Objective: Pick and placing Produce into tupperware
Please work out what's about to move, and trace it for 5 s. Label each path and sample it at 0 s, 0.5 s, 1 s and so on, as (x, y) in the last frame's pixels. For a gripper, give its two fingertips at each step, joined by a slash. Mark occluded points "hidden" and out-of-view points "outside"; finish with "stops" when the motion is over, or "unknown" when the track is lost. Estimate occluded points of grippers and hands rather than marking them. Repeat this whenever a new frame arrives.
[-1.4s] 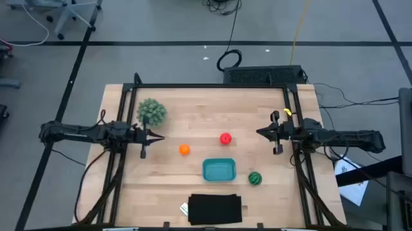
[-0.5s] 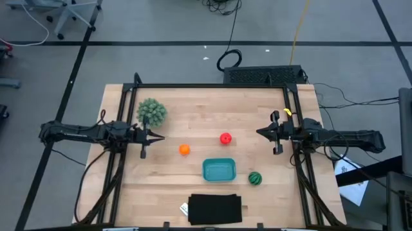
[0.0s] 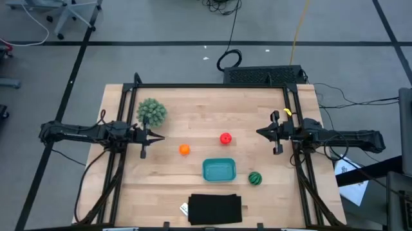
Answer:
robot's left gripper: (165, 137)/(165, 139) (165, 137)/(165, 139) (165, 137)/(165, 139) (165, 137)/(165, 139) (165, 137)/(165, 139) (165, 137)/(165, 139) (165, 137)/(165, 138) (165, 137)/(165, 138) (164, 134)/(164, 135) (163, 127)/(163, 128) (176, 129)/(176, 130)

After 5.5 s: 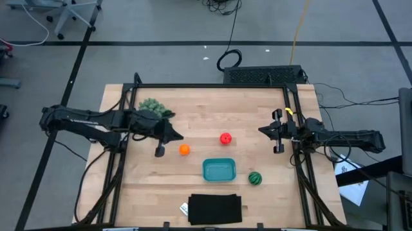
robot's left gripper: (184, 137)/(184, 138) (188, 133)/(188, 134) (185, 137)/(185, 138) (185, 131)/(185, 135) (184, 130)/(183, 144) (185, 135)/(184, 150) (186, 139)/(185, 154) (187, 141)/(186, 156) (187, 139)/(187, 154) (186, 140)/(186, 155) (186, 143)/(185, 158)

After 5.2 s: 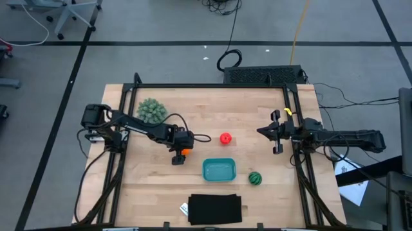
orange fruit: (185, 150) (184, 149) (184, 148) (185, 146) (191, 143) (193, 142) (200, 141) (208, 144) (216, 155) (218, 163) (219, 164)
robot's left gripper: (186, 143)/(186, 158) (187, 145)/(186, 155) (186, 144)/(185, 154) (188, 142)/(187, 152) (196, 137)/(195, 147) (197, 136)/(196, 147) (203, 139)/(202, 150) (214, 137)/(212, 149) (222, 155)/(217, 165) (227, 159)/(219, 166) (228, 161)/(221, 171)

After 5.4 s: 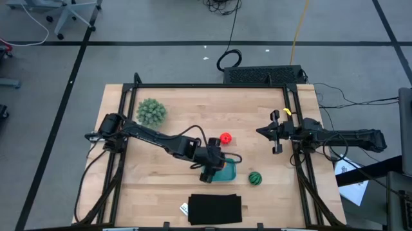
robot's left gripper: (224, 157)/(222, 168) (224, 160)/(224, 171) (219, 164)/(218, 175) (220, 162)/(217, 173) (220, 166)/(215, 176) (222, 167)/(216, 176) stops

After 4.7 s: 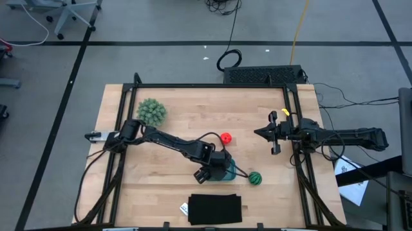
robot's left gripper: (223, 168)/(215, 175) (223, 169)/(215, 176) (224, 168)/(217, 175) (226, 167)/(216, 175) (228, 167)/(217, 175) (225, 162)/(218, 169) (224, 153)/(224, 153) (229, 150)/(229, 150) (226, 148)/(226, 148) (225, 152)/(225, 152) (225, 153)/(225, 153)

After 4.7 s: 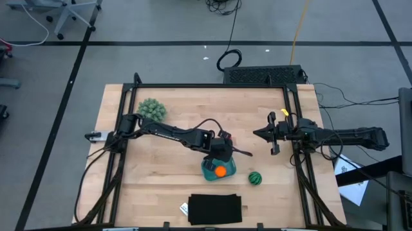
robot's left gripper: (225, 153)/(225, 153) (226, 154)/(226, 154) (225, 158)/(225, 158) (229, 153)/(229, 153) (223, 142)/(223, 142) (208, 134)/(208, 134) (198, 141)/(198, 141) (189, 122)/(189, 122) (173, 124)/(173, 124) (170, 130)/(170, 130) (171, 136)/(171, 136)

